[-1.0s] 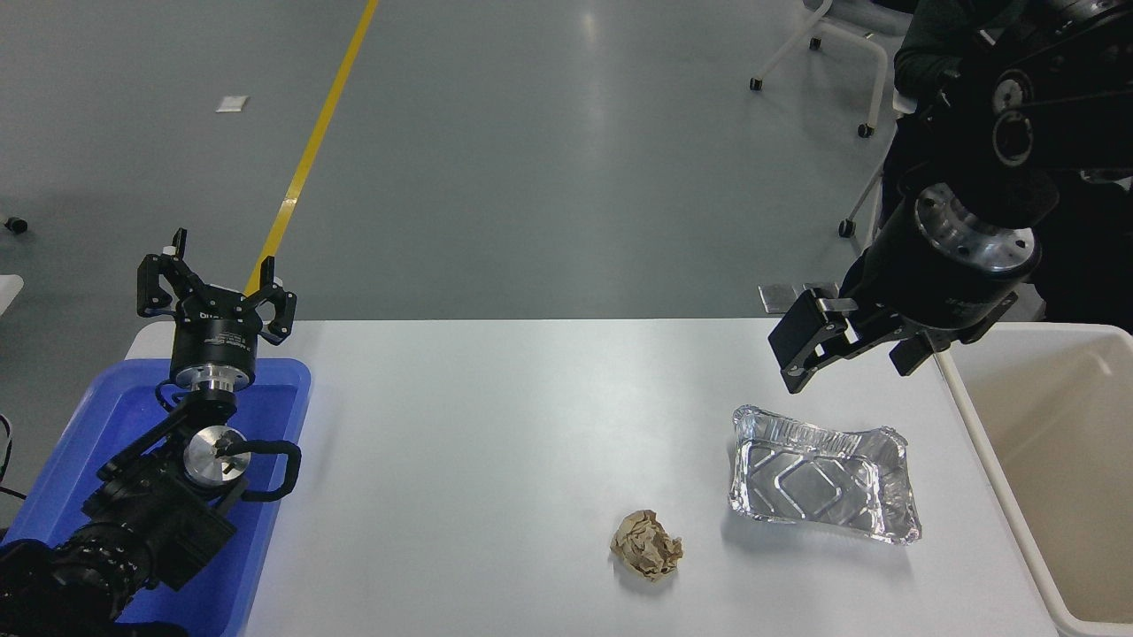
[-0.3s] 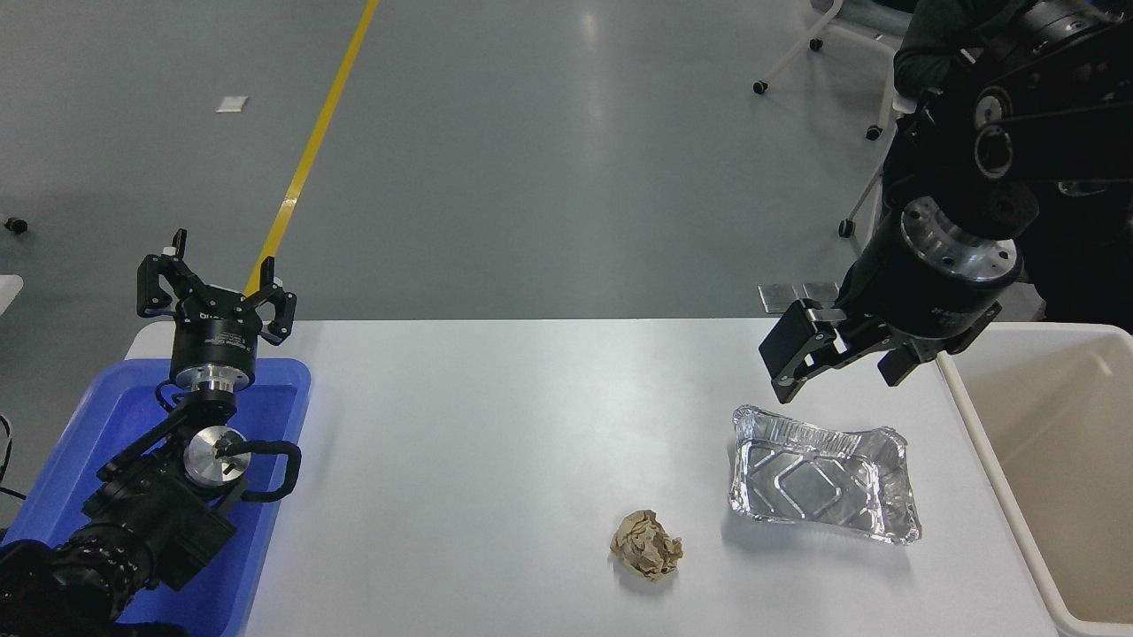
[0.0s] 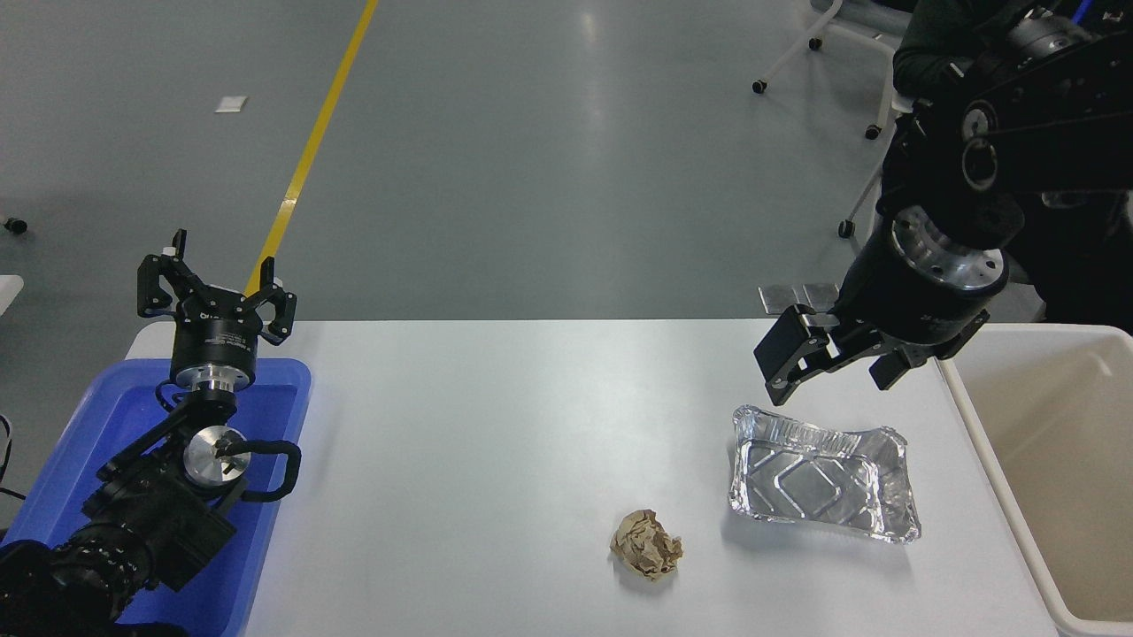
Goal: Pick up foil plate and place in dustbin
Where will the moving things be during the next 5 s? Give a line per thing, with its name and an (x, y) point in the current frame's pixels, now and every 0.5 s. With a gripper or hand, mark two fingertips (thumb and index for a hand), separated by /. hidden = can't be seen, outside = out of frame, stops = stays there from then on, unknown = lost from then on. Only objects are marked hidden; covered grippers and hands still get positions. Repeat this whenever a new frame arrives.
silver foil plate: (823, 474) (823, 474) (823, 474) (823, 474) (823, 474) (823, 474) (817, 483) (843, 397) (905, 311) (991, 210) (1106, 114)
left hand: outside (1068, 58)/(1069, 73) (1068, 55)/(1073, 73) (1071, 62)/(1076, 76) (1073, 58)/(1083, 58) (1068, 60)/(1076, 79) (1060, 60)/(1085, 80) (1060, 51)/(1076, 76) (1057, 62)/(1068, 99) (1059, 67)/(1063, 84) (1055, 58)/(1057, 73)
robot's right gripper: (783, 392)/(879, 378) (817, 383)/(903, 377) (878, 438)/(955, 437) (878, 467)/(951, 469) (881, 483)/(951, 485) (896, 482)/(896, 482) (886, 479)/(886, 479) (923, 387)/(923, 387) (998, 295)/(998, 295) (1076, 217)/(1076, 217) outside

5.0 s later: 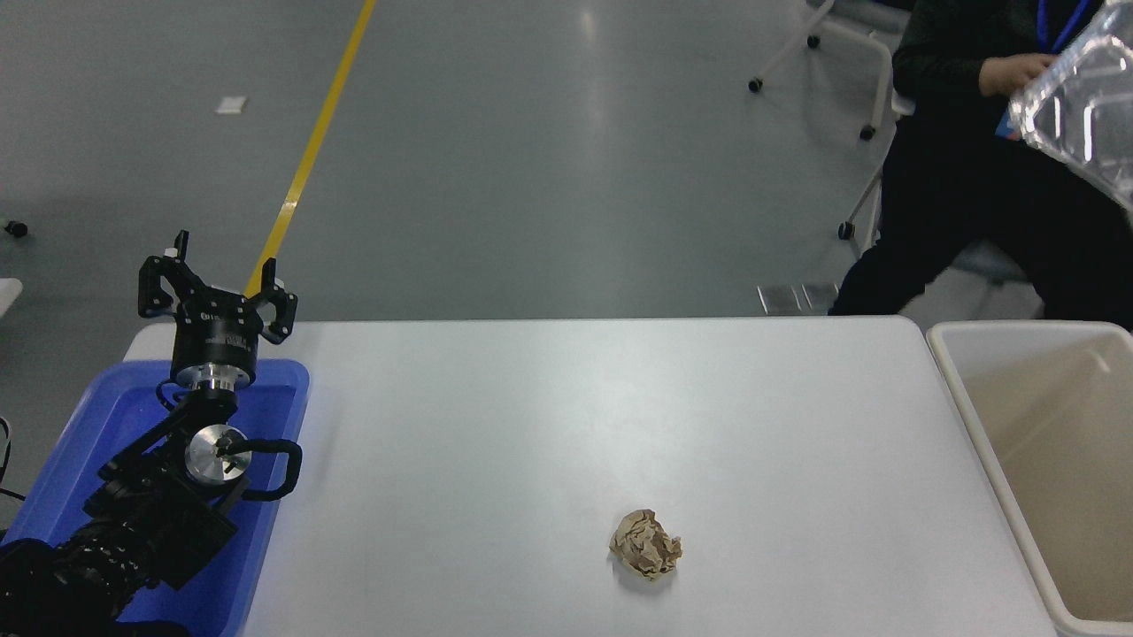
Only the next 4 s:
silver foil plate: (1106, 110) (1098, 293) (1084, 398) (1062, 457) hidden hidden hidden hidden hidden
left hand: (1055, 58)/(1057, 73) (1069, 58)/(1076, 80) (1069, 58)/(1076, 81) (1073, 58)/(1076, 81) (1068, 58)/(1073, 69) (1068, 53)/(1071, 71) (1065, 51)/(1075, 61) (1061, 51)/(1069, 65) (1030, 57)/(1037, 71)
robot's right gripper: outside outside outside outside outside (1110, 275)/outside (948, 231)/(1023, 251) (813, 316)/(894, 304) (769, 365)/(858, 356)

